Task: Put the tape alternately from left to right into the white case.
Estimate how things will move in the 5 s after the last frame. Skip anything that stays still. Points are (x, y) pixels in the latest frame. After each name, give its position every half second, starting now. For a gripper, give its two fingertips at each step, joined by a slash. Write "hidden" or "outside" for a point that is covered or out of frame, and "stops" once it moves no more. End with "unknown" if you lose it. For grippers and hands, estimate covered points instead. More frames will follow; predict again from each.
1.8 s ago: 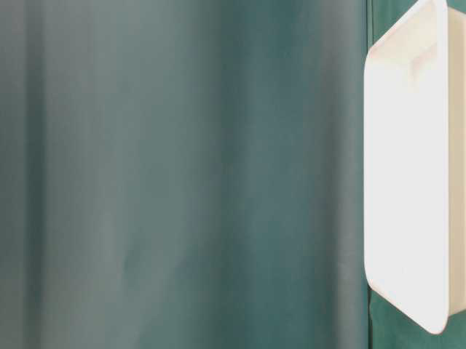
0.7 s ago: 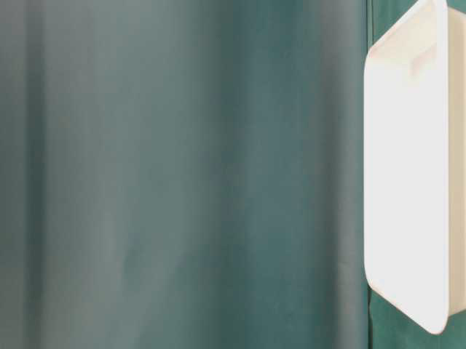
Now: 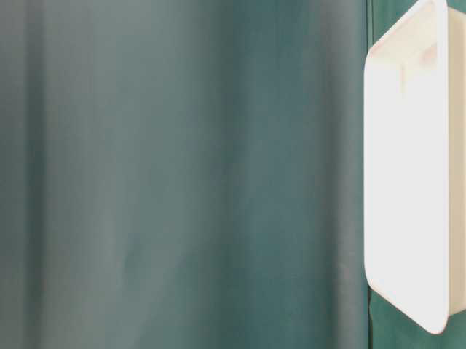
robot's left gripper: outside outside (328, 327)/outside (368, 317)/(393, 345) stops
robot's right gripper: outside outside/(241, 25) (334, 35)/(317, 61) (389, 69)/(360, 87) (388, 71)/(359, 88) (388, 70)/(360, 88) (417, 39)/(382, 71) outside/(393, 32) outside outside outside

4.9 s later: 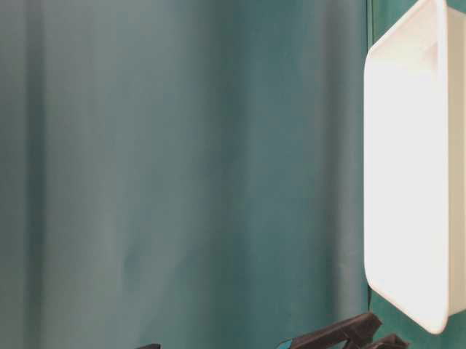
yellow tape roll: hidden hidden hidden hidden hidden (451, 17) (440, 35) (407, 107) (388, 175) (382, 219) (396, 240)
robot's left gripper: (368, 318)/(394, 346) (368, 318)/(393, 346) (374, 322)/outside stops
robot's right gripper: outside outside outside outside outside outside outside (421, 106)/(417, 107) (389, 181)/(385, 179) (390, 246)/(387, 244) (402, 251)/(398, 248)

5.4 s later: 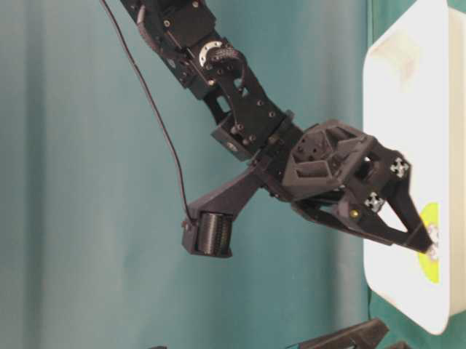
robot's left gripper: (375, 324)/outside (375, 324)/outside (375, 324)/outside (375, 324)/outside (378, 327)/outside (379, 328)/outside (381, 337)/outside outside outside outside outside
robot's right gripper: (414, 255)/(397, 245) (427, 262)/(387, 240) (408, 256)/(370, 236) (429, 215)/(381, 212) outside/(412, 149) (460, 69)/(409, 101) (460, 70)/(408, 102) (464, 66)/(412, 99) stops

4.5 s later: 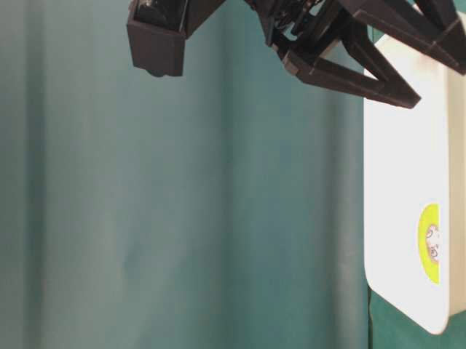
teal tape roll: hidden hidden hidden hidden hidden hidden hidden (397, 297) (367, 254) (370, 245) (388, 242)
robot's left gripper: outside outside outside outside outside outside (436, 340)/outside (355, 276)/(363, 280) (343, 249)/(350, 248) (352, 245)/(359, 242) (355, 246)/(361, 243)

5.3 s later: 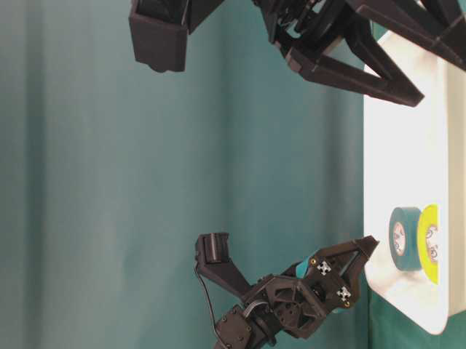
robot's left gripper: (346, 251)/(372, 238) (345, 251)/(373, 238) (340, 256)/(371, 251) (346, 268)/(384, 279) (379, 300)/(433, 346) (393, 343)/outside outside outside outside outside outside
robot's right gripper: outside/(415, 97) outside/(415, 97) outside/(414, 97) outside/(414, 97) outside/(414, 98) outside/(415, 97) outside/(414, 98) outside/(416, 98) outside/(445, 104) outside outside

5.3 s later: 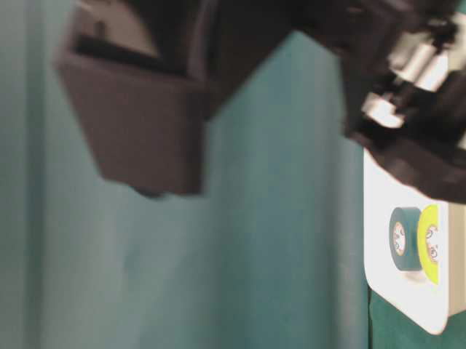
blue tape roll: hidden hidden hidden hidden hidden hidden hidden hidden hidden (426, 101) (407, 87)
robot's right gripper: outside outside outside outside outside outside outside outside (432, 148)/(426, 148) (395, 109)/(391, 108) (379, 89)/(376, 88)

